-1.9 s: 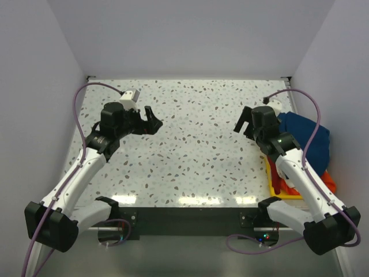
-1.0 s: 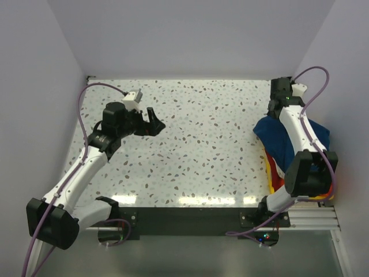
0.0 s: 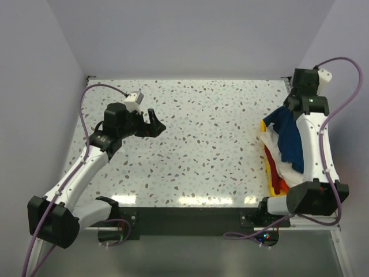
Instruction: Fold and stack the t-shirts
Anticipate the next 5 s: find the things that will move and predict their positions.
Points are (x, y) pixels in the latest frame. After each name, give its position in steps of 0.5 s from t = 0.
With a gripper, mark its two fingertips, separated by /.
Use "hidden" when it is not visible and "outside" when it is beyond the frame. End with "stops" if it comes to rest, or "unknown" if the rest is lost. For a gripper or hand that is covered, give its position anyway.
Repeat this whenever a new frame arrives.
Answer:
navy blue t-shirt: (294, 136) (238, 116) (201, 117) (191, 122) (189, 122) (187, 117) (175, 106) (173, 73) (172, 98) (173, 114) (177, 119)
robot's left gripper: (149, 125)/(165, 127) (147, 121)/(163, 122) (145, 122)/(160, 120) (159, 152)/(173, 150) (168, 145)/(168, 145) (146, 113)/(146, 113) (108, 68)/(108, 68) (91, 47)/(91, 47) (81, 30)/(81, 30) (117, 80)/(125, 74) (144, 133)/(152, 128)
robot's right gripper: (295, 105)/(295, 105) (243, 65)/(243, 65) (193, 96)/(209, 98) (222, 128)/(237, 132) (232, 141)/(240, 144) (238, 120)/(238, 120) (264, 72)/(264, 72) (278, 56)/(278, 56) (290, 49)/(290, 49) (236, 81)/(243, 83) (232, 105)/(242, 109)

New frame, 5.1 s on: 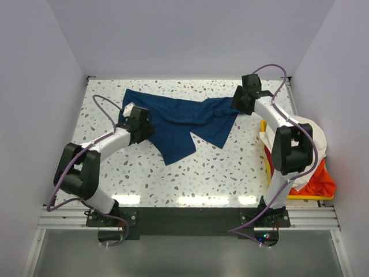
navy blue t-shirt: (177, 119) (177, 119) (176, 118) (173, 119) (173, 119) (176, 119) (179, 117) (166, 110) (169, 98) (162, 52) (175, 107)
robot's left gripper: (145, 137)/(153, 131) (147, 138)/(154, 134) (143, 122)/(143, 122) (123, 118)/(123, 118) (124, 118)/(124, 118) (125, 119)/(125, 119) (114, 98)/(114, 98) (83, 62)/(83, 62) (115, 22)/(115, 22) (93, 22)/(93, 22) (123, 120)/(123, 120)
robot's right gripper: (232, 107)/(242, 111) (233, 107)/(242, 111) (238, 112)/(247, 116) (237, 118)/(245, 123) (227, 115)/(235, 121) (227, 115)/(228, 115) (244, 95)/(244, 95) (273, 70)/(273, 70) (247, 51)/(247, 51) (252, 47)/(252, 47) (238, 124)/(238, 124)

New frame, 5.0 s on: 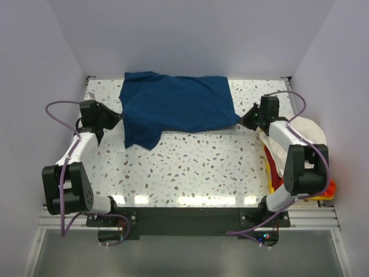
navy blue t-shirt: (175, 106) (175, 112) (175, 113) (175, 113) (175, 113) (175, 113) (174, 115) stops
robot's left gripper: (122, 115)/(122, 115) (114, 144)/(125, 133) (117, 157)/(125, 150) (106, 134)/(115, 126) (107, 133)/(116, 126) (112, 142)/(120, 135) (121, 159)/(129, 153) (129, 164)/(135, 159) (135, 166)/(139, 163) (137, 164)/(137, 164) (132, 164)/(132, 164)
robot's right gripper: (238, 121)/(238, 121) (236, 137)/(243, 143) (188, 149)/(196, 148) (147, 163)/(153, 160) (142, 162)/(148, 158) (151, 161)/(151, 161) (162, 165)/(162, 165) (168, 166)/(169, 165) (185, 145)/(190, 144) (220, 141)/(226, 142) (235, 145)/(243, 149)

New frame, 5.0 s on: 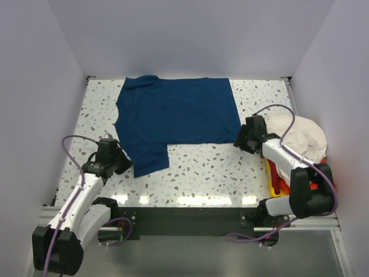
robot's left gripper: (133, 164)/(133, 164) (131, 169)/(138, 163) (136, 167)/(142, 162) (137, 159)/(137, 159) (133, 161)/(133, 161) (128, 160)/(128, 160) (129, 157)/(129, 157) (133, 127)/(133, 127) (127, 117)/(127, 117) (127, 116)/(127, 116) (129, 113)/(129, 113)
robot's right gripper: (235, 145)/(243, 148) (238, 146)/(245, 150) (237, 146)/(245, 150) (239, 145)/(246, 149) (238, 143)/(244, 147) (244, 146)/(244, 146) (250, 143)/(250, 143) (238, 118)/(238, 118) (237, 114)/(237, 114) (236, 109)/(236, 109) (236, 107)/(236, 107)

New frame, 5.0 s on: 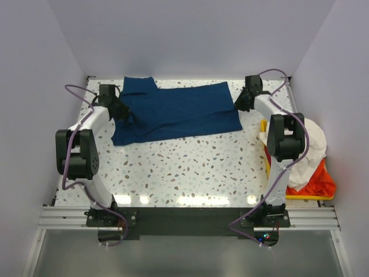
navy blue t-shirt: (174, 111) (174, 111) (174, 111) (174, 111) (173, 111) (173, 119) (173, 134) stops
robot's left gripper: (129, 113)/(129, 113) (128, 110)/(129, 108) (116, 128)/(123, 120) (118, 143)/(124, 136) (116, 137)/(118, 135) (114, 142)/(114, 142) (110, 156)/(110, 156) (107, 141)/(114, 133) (109, 119)/(117, 112) (109, 114)/(118, 106) (110, 114)/(119, 106)
robot's right gripper: (237, 107)/(237, 107) (235, 104)/(238, 106) (234, 116)/(243, 121) (234, 125)/(241, 130) (236, 125)/(237, 125) (239, 136)/(239, 136) (242, 157)/(244, 158) (213, 138)/(226, 140) (144, 145)/(150, 140) (129, 154)/(134, 147) (131, 153)/(135, 148)

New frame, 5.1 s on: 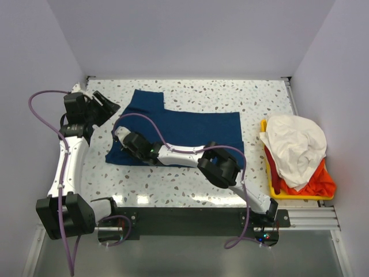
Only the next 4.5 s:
robot's left gripper: (110, 114)/(119, 106) (110, 115)/(119, 107) (111, 117)/(120, 109) (112, 119)/(121, 112) (113, 121)/(122, 114) (113, 112)/(123, 105) (122, 86)/(134, 83) (131, 93)/(141, 92) (141, 91)/(143, 91) (145, 89)/(145, 89)
robot's right gripper: (132, 152)/(135, 148) (135, 144)/(135, 144) (150, 129)/(150, 128) (158, 125)/(159, 125) (164, 124)/(164, 124) (164, 118)/(175, 115) (188, 95)/(199, 96) (189, 101)/(200, 102) (193, 102)/(204, 103) (210, 105)/(220, 107)

